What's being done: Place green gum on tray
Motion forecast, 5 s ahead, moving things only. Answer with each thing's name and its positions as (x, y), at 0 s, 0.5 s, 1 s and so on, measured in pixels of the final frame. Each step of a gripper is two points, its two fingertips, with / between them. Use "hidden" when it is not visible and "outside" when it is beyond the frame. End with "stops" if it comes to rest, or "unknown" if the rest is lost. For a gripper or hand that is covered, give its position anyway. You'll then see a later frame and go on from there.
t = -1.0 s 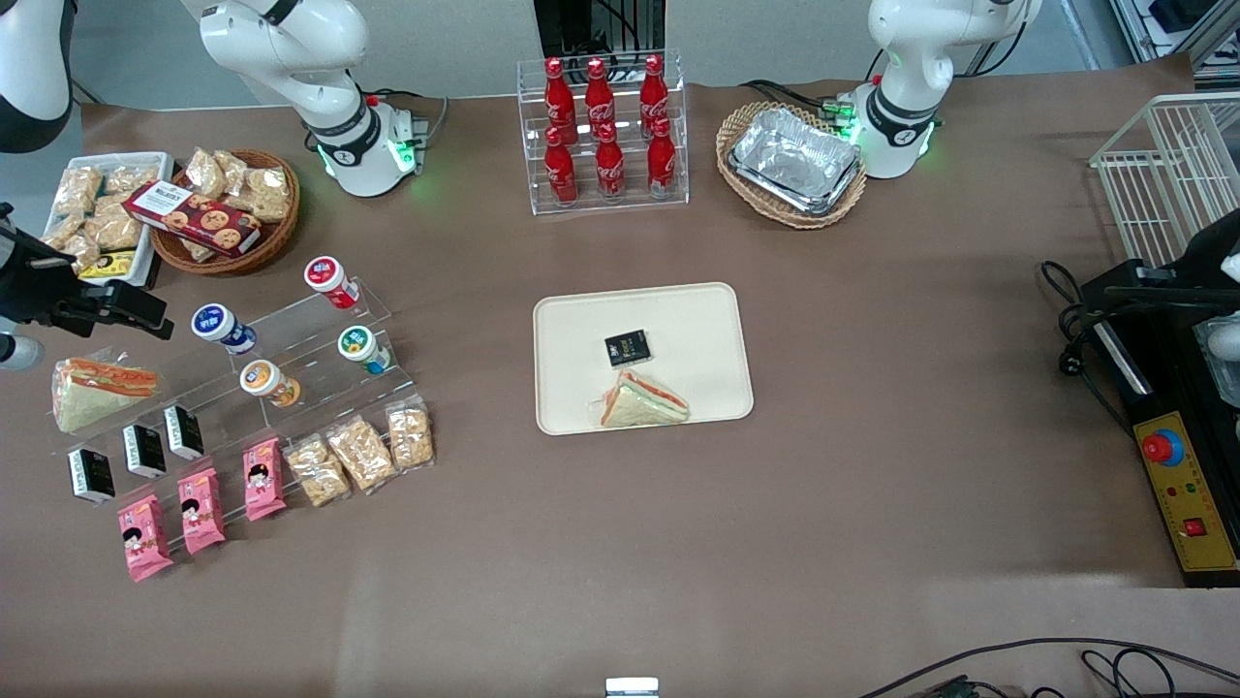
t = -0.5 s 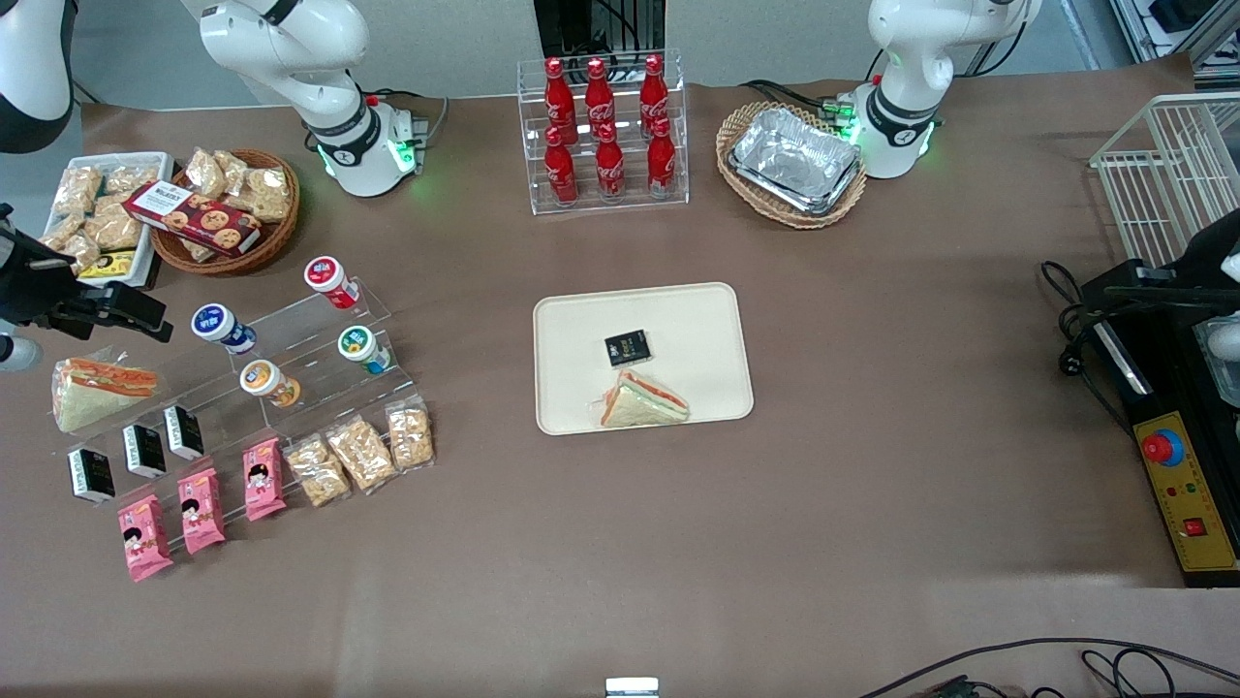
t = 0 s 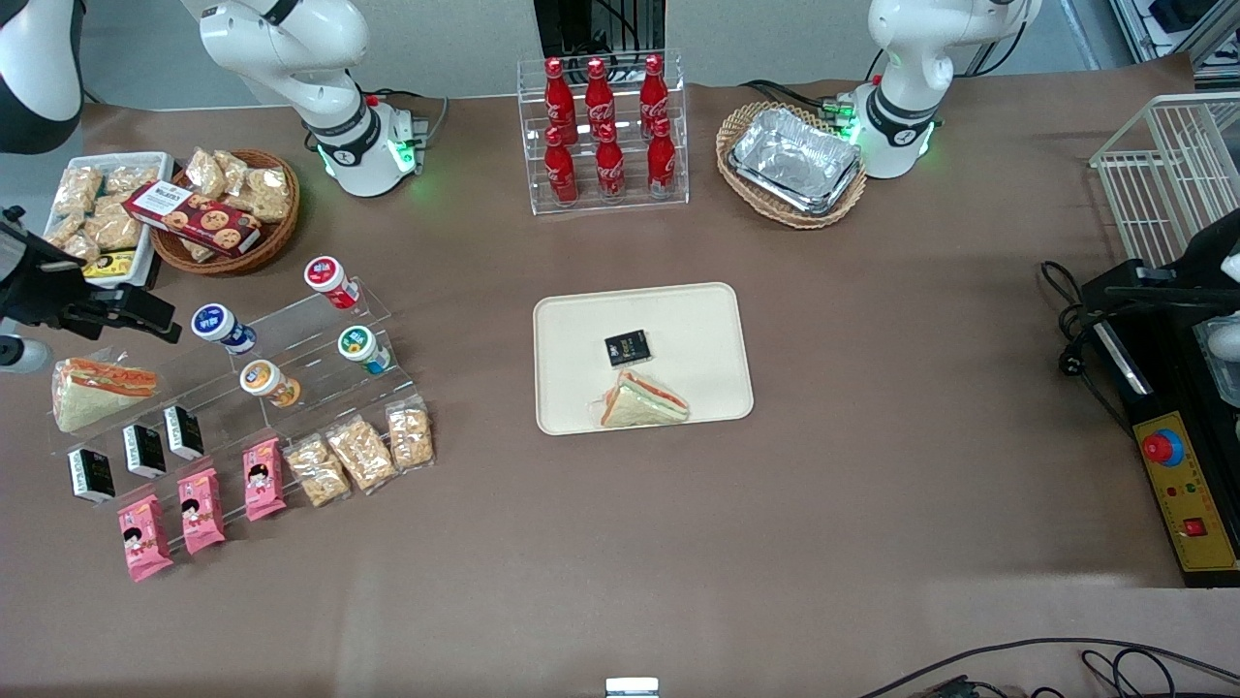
green gum bottle: (362, 349) (362, 349) (362, 349) (362, 349) (362, 349) (362, 349) (362, 349) (364, 355) (360, 359) (334, 306) (454, 280)
gripper: (107, 332)/(178, 335) (206, 311)/(278, 311) (265, 298)/(333, 295) (315, 331)/(375, 328) (321, 351)/(379, 346) (314, 356)/(369, 350) (326, 356)/(379, 351) (342, 356)/(375, 353) (335, 358)/(369, 354) (278, 302)/(320, 298) (441, 252)/(482, 254)

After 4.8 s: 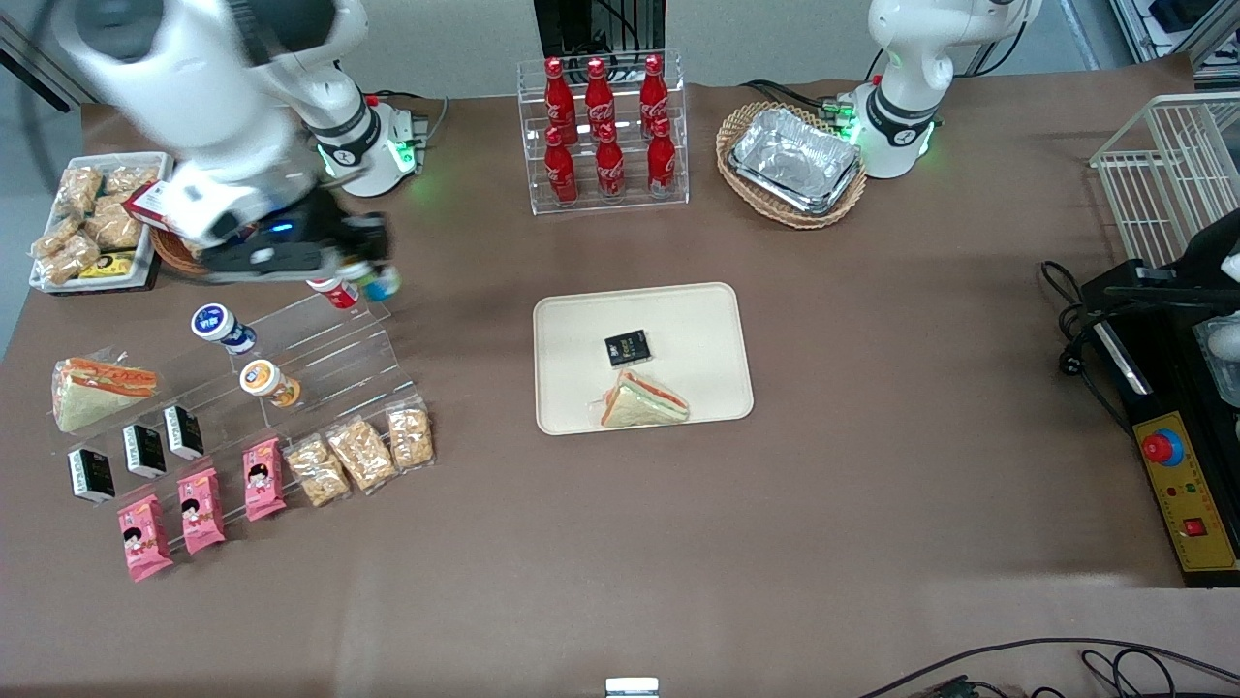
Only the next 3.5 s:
green gum bottle: (372, 279) (537, 281) hidden hidden hidden (554, 312) stops
gripper: (341, 270)/(384, 269) (513, 271)/(549, 274) (558, 293)/(589, 297) (552, 311)/(581, 315) (543, 311)/(588, 318) (497, 314)/(551, 323) (307, 325)/(374, 328) (137, 333)/(205, 334)

